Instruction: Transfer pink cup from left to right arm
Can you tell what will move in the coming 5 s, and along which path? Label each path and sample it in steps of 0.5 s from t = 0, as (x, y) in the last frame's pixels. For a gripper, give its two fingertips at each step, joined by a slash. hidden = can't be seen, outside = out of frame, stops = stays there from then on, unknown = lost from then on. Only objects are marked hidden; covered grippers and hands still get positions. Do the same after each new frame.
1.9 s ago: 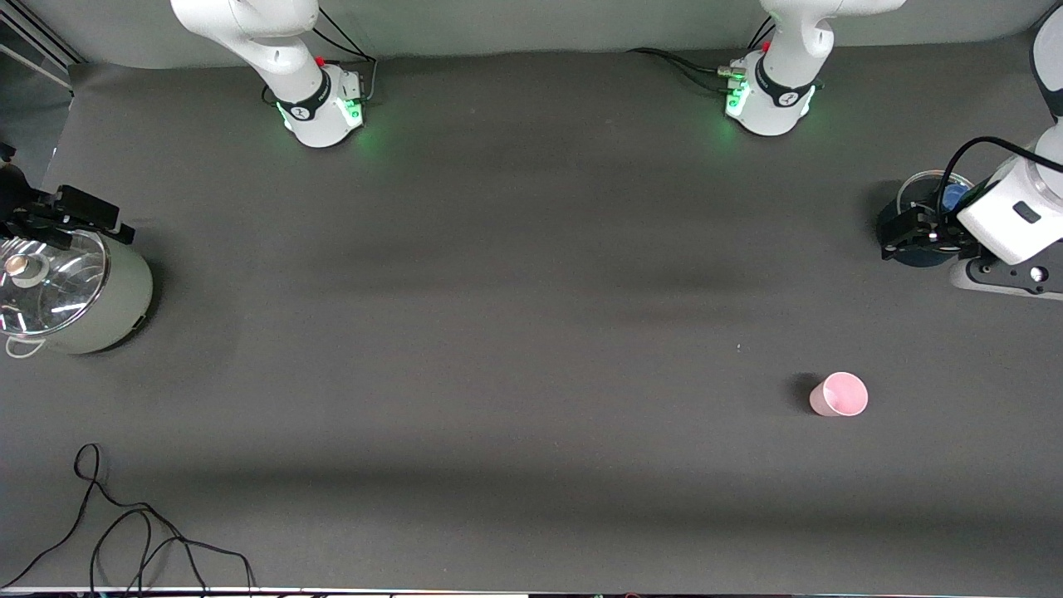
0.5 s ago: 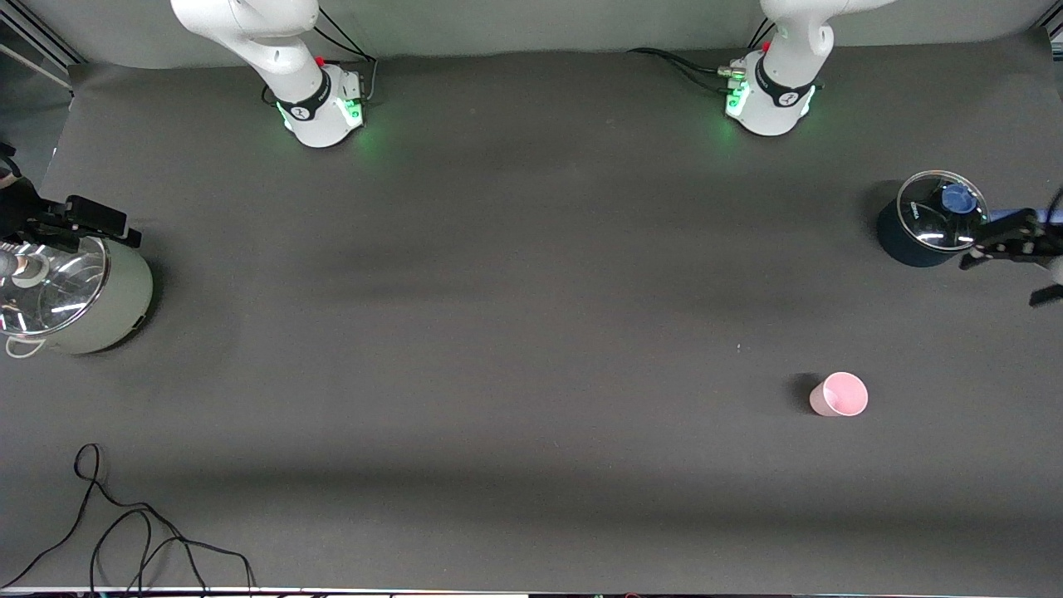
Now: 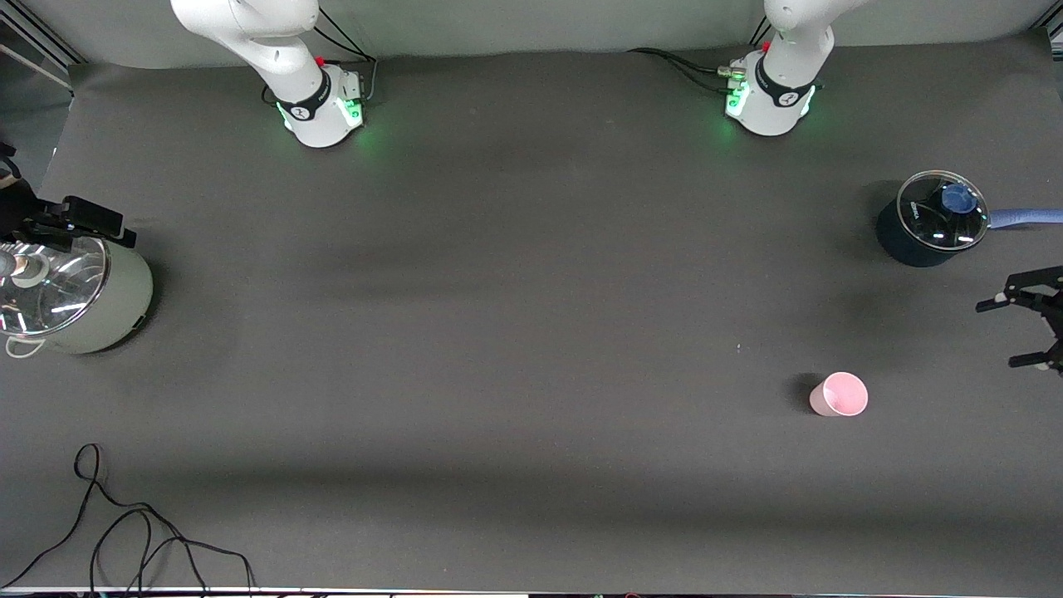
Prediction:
pink cup: (839, 395) (839, 395) (839, 395) (839, 395) (839, 395) (839, 395) (839, 395) (835, 398) (828, 405) (820, 411) (700, 352)
robot's left gripper: (981, 310)/(1013, 361) (923, 339)/(941, 388) (881, 355)/(900, 401) (853, 367)/(875, 411) (835, 374)/(857, 417) (823, 379)/(845, 423) (822, 383)/(842, 422) (823, 390)/(839, 420) (848, 406)/(865, 440) (811, 402)/(831, 438) (680, 333)/(699, 372)

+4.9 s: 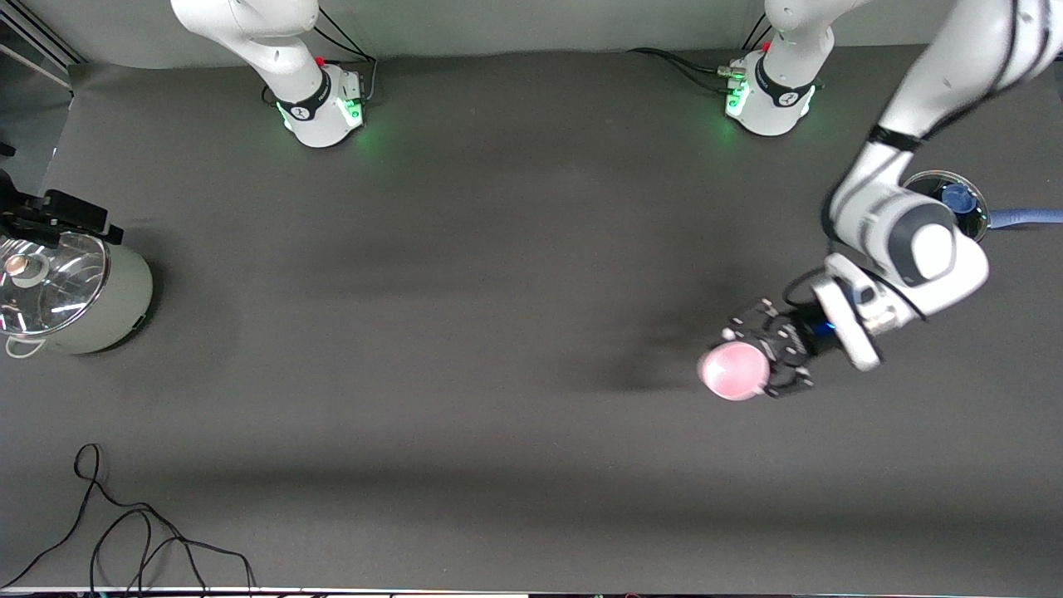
pink cup: (733, 370) (593, 291) (555, 284) stops
robot's left gripper: (712, 354)/(732, 393) (580, 277)/(596, 316) (546, 272)/(565, 313) stops
robot's right gripper: (61, 242)/(119, 239) (99, 231)/(146, 246) (225, 253)/(261, 288) (243, 250)/(273, 291) (384, 237)/(415, 283) (462, 245)/(503, 284) (478, 242)/(522, 278) (513, 267)/(559, 299) (515, 271)/(560, 303) stops

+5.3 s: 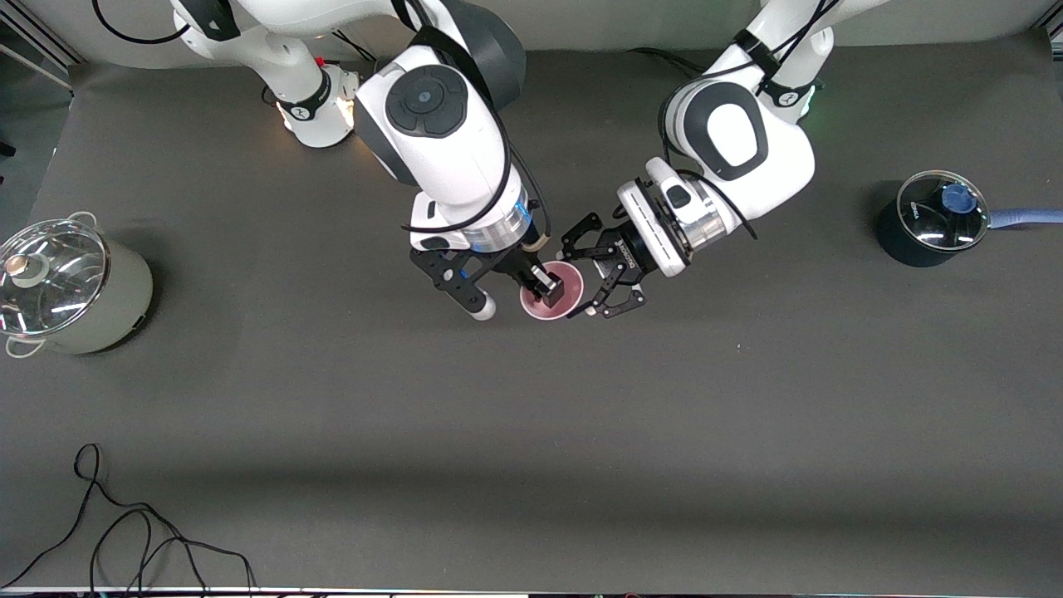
pink cup: (551, 291) (546, 287) (520, 290) (447, 286) (353, 278) (242, 285) (232, 319) (256, 329) (268, 333) stops
robot's left gripper: (544, 277)/(565, 316) (541, 275)/(561, 313) (545, 273)/(574, 323) (549, 273)/(579, 326) (625, 324)/(664, 378) (723, 318)/(747, 376) (792, 290)/(806, 343) (844, 267)/(879, 308) (886, 242)/(947, 277) (910, 249)/(982, 261) (911, 260)/(985, 272)
robot's right gripper: (528, 286)/(544, 299) (531, 289)/(538, 293) (501, 284)/(504, 286) (470, 282)/(472, 283) (331, 273)/(334, 273) (217, 287)/(220, 287) (212, 322)/(214, 322) (246, 329)/(248, 328) (251, 335)/(253, 335) (251, 332)/(269, 331) (202, 277)/(244, 275)

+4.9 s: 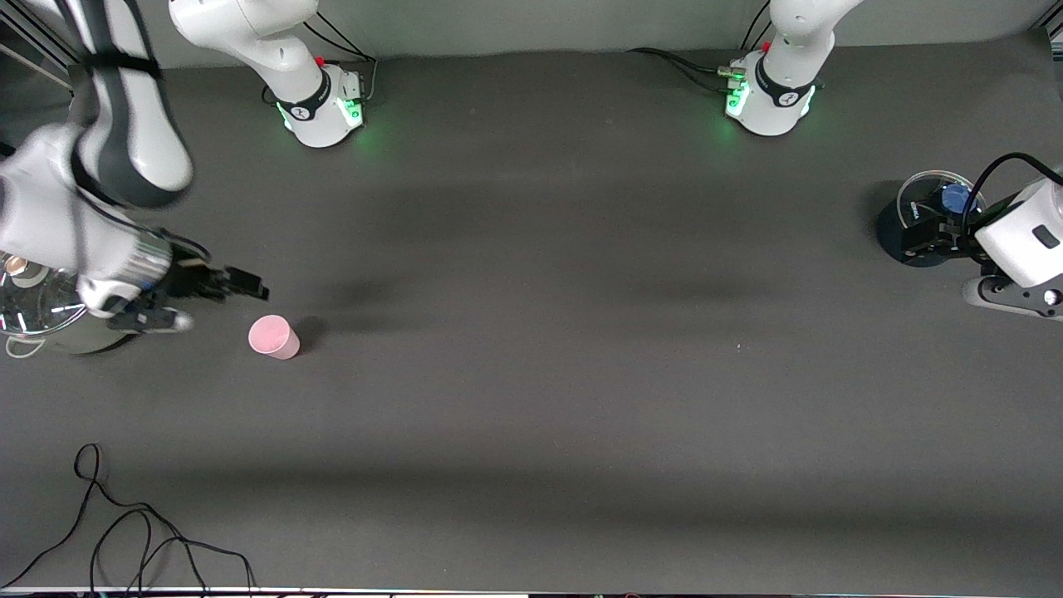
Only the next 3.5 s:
robot's left gripper: (909, 256)/(983, 269) (912, 266)/(986, 277) (898, 265)/(973, 274) (894, 249)/(968, 257) (887, 246)/(959, 255) stops
robot's right gripper: (225, 297)/(264, 295) (128, 231)/(178, 231) (102, 234)/(158, 238) (101, 234)/(158, 238) (92, 236)/(152, 241) (86, 256)/(150, 260) stops

